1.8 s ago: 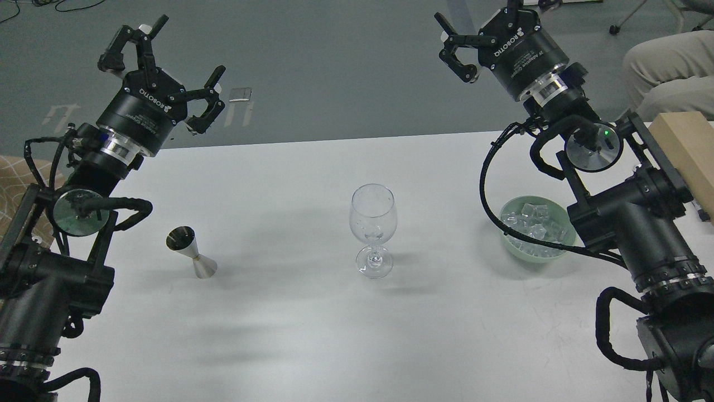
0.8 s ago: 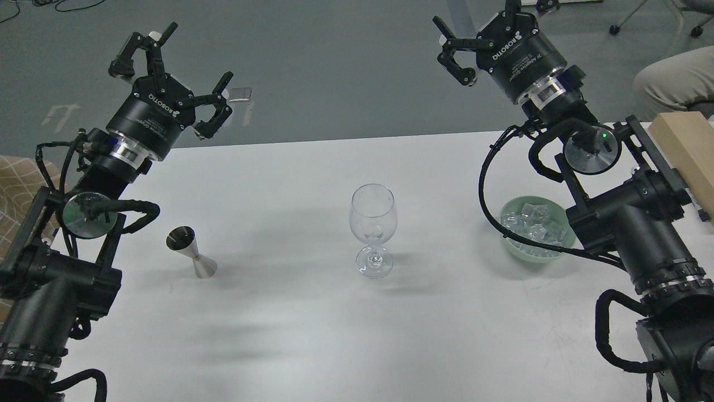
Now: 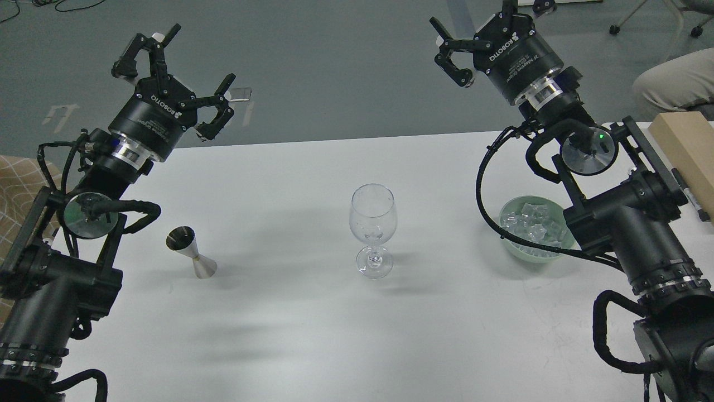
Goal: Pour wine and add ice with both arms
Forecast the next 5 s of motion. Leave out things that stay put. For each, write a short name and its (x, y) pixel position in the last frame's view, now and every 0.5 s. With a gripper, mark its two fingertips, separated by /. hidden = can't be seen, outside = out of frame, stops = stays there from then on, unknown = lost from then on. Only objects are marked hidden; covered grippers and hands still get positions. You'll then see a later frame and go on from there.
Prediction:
robot's left gripper: (178, 28)/(229, 73) (177, 27)/(229, 71) (179, 33)/(230, 76) (184, 44)/(233, 86) (155, 49)/(211, 87) (112, 77)/(175, 112) (101, 136)/(165, 162) (104, 169)/(166, 192) (111, 206)/(170, 227) (124, 239)/(181, 253) (143, 265)/(198, 273)

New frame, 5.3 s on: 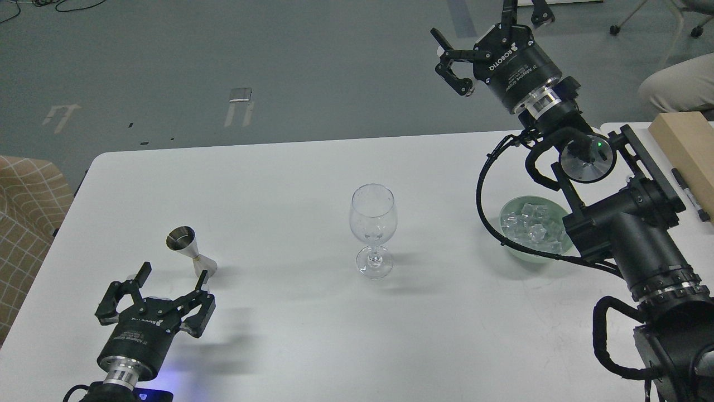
steel jigger: (192, 252) (192, 252) (192, 252) (192, 252) (192, 252) (192, 252) (192, 252) (192, 252) (195, 250) (196, 241) (194, 235)
robot's left gripper: (148, 266)/(202, 273) (155, 264)/(206, 270) (162, 259)/(210, 265) (163, 255)/(211, 261) (173, 252)/(220, 258) (175, 245)/(219, 251) (179, 239)/(215, 243) (185, 237)/(212, 240) (190, 236)/(208, 238) (195, 235)/(205, 236) (194, 230)/(200, 231)

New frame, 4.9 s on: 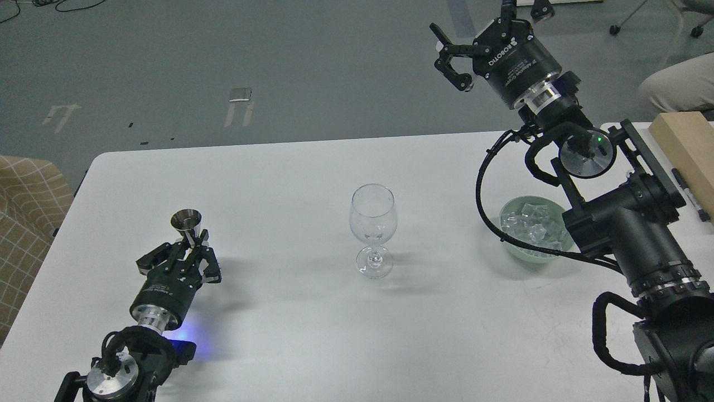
steel jigger: (194, 237) (192, 228) (197, 211) (202, 197) (214, 181) (222, 163) (236, 155) (254, 151) (271, 147) (291, 144) (307, 142)
robot's left gripper: (194, 231)/(202, 232) (193, 222)/(198, 223) (199, 206)/(204, 207) (205, 192)/(210, 193) (216, 176)/(221, 177) (217, 149)/(223, 151) (243, 147)/(248, 150) (270, 143)/(275, 146) (280, 135)/(285, 138) (302, 131)/(307, 136) (319, 127)/(323, 132)

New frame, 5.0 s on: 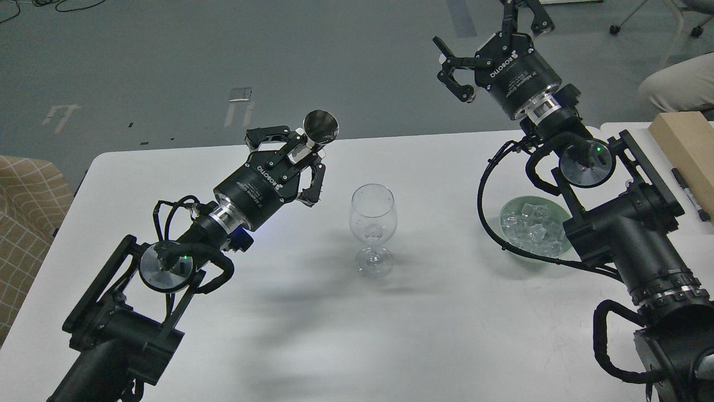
steel jigger: (308, 142) (314, 138) (315, 133) (317, 135) (329, 136) (332, 138) (333, 140) stops
robot's left gripper: (320, 128)/(324, 132) (326, 126)/(330, 130) (327, 119)/(331, 124) (328, 122)/(331, 126) (339, 122)/(343, 127) (343, 125)/(346, 130) stops

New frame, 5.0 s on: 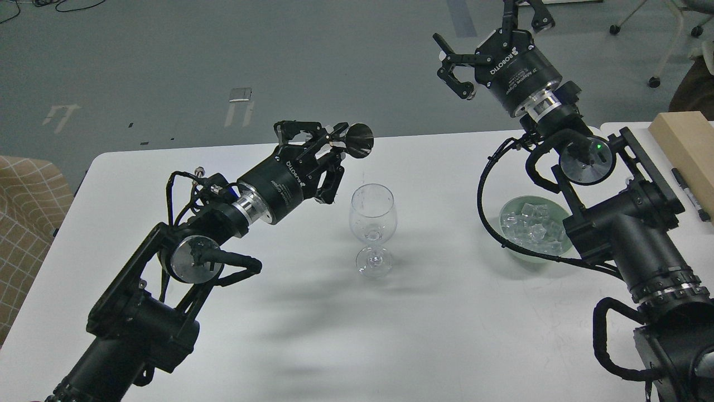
steel jigger: (337, 142) (343, 141) (343, 140) (342, 139) (341, 137) (341, 136) (341, 134) (341, 132) (340, 130) stops
robot's left gripper: (346, 128)/(349, 133) (356, 125)/(358, 130) (353, 125)/(355, 130) (355, 127)/(356, 132) (350, 124)/(352, 128) (348, 123)/(349, 126) (348, 120)/(349, 123) (347, 118)/(348, 121) (345, 114)/(346, 117) (346, 111)/(347, 114) (346, 108)/(346, 110)

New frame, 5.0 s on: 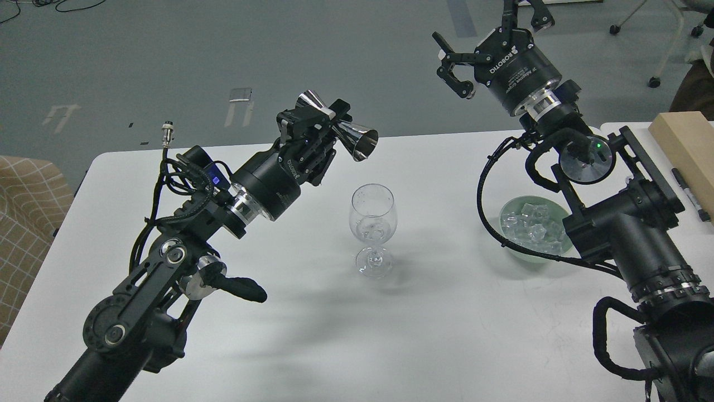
steel jigger: (340, 126) (340, 125) (318, 126) (261, 121) (193, 127) (168, 164) (168, 174) (176, 190) (183, 198) stops
robot's left gripper: (346, 108)/(346, 110) (346, 106)/(346, 109) (333, 112)/(335, 116) (276, 106)/(280, 110) (192, 117)/(198, 119) (169, 160)/(177, 162) (167, 167)/(180, 167) (167, 178)/(187, 179) (166, 180)/(191, 181) (154, 182)/(197, 184) (137, 162)/(186, 167)

